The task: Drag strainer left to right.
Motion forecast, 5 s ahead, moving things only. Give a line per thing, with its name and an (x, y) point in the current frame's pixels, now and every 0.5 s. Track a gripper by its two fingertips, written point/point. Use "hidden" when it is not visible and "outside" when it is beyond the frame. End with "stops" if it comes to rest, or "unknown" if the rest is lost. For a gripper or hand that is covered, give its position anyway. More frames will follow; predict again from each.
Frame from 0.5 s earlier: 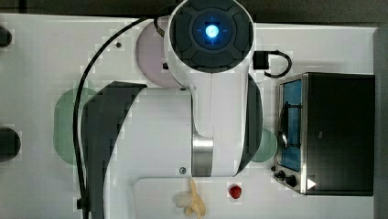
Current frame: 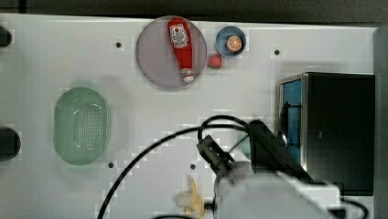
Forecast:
green oval strainer: (82, 125) (82, 125) (82, 125) (82, 125) (86, 126) (90, 126) (97, 124) (117, 124) (138, 125) (159, 126) (179, 127)
gripper: (244, 189)/(212, 152) (172, 159)/(140, 123) (95, 161)/(77, 133) (74, 158)/(66, 131) (97, 155)/(93, 130) (114, 139)/(114, 115) (117, 137)/(117, 112) (132, 134)/(134, 110) (153, 132)/(155, 108) (177, 142)/(180, 118) (202, 143)/(204, 119)

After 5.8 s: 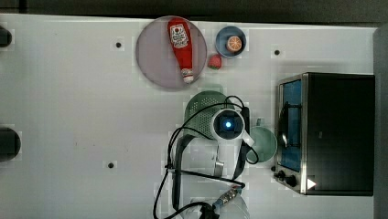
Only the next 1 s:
gripper: (224, 143)/(224, 120) (209, 141)/(200, 115) (221, 147)/(198, 115)

